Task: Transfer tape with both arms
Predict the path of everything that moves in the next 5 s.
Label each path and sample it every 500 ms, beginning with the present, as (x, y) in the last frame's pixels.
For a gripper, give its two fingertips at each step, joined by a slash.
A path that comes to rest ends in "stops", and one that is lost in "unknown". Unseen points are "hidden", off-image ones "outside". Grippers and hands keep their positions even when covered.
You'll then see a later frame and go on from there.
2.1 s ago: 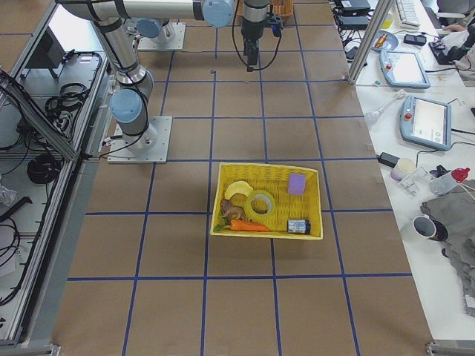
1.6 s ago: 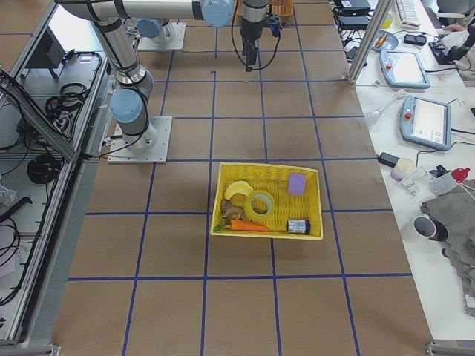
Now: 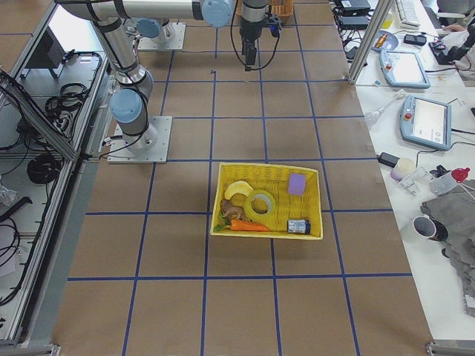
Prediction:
yellow tape roll: (260, 205) (260, 205) (260, 205) (260, 205) (260, 205) (259, 203) (258, 197) (257, 184) (259, 143) (260, 102) (261, 76)
robot's right gripper: (245, 55)/(248, 70) (246, 56)/(249, 71) (251, 82)/(257, 100) (253, 138)/(262, 159) (256, 174)/(264, 195) (254, 187)/(259, 206) (251, 195)/(252, 200) (253, 169)/(254, 174) (260, 113)/(261, 117) (262, 75)/(262, 78) (262, 68)/(262, 71)

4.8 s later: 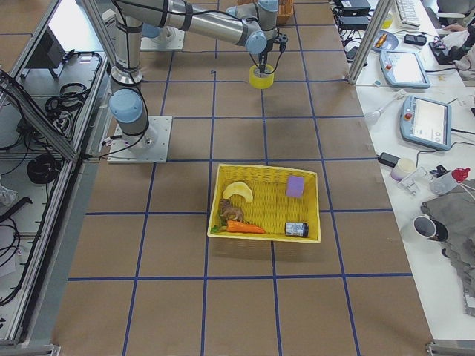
robot's left gripper: outside outside outside outside (257, 28)/(262, 36) (255, 56)/(262, 64) (255, 68)/(260, 74) (259, 67)/(260, 69) (264, 34)/(264, 36) (264, 0)/(264, 2) outside
robot's right gripper: (262, 70)/(262, 73) (263, 68)/(262, 71) (262, 69)/(262, 72) (269, 57)/(268, 69) (268, 63)/(268, 77) (262, 63)/(263, 78) (257, 60)/(259, 75) stops

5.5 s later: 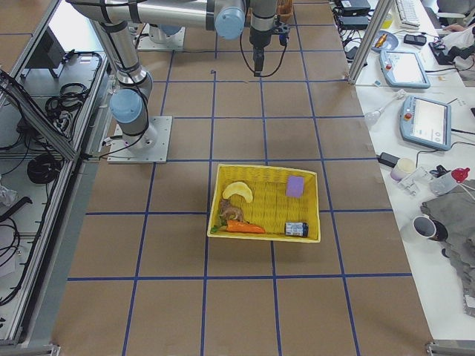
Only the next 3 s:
robot's left gripper: (263, 1)/(262, 3) outside/(260, 2) outside outside outside outside outside

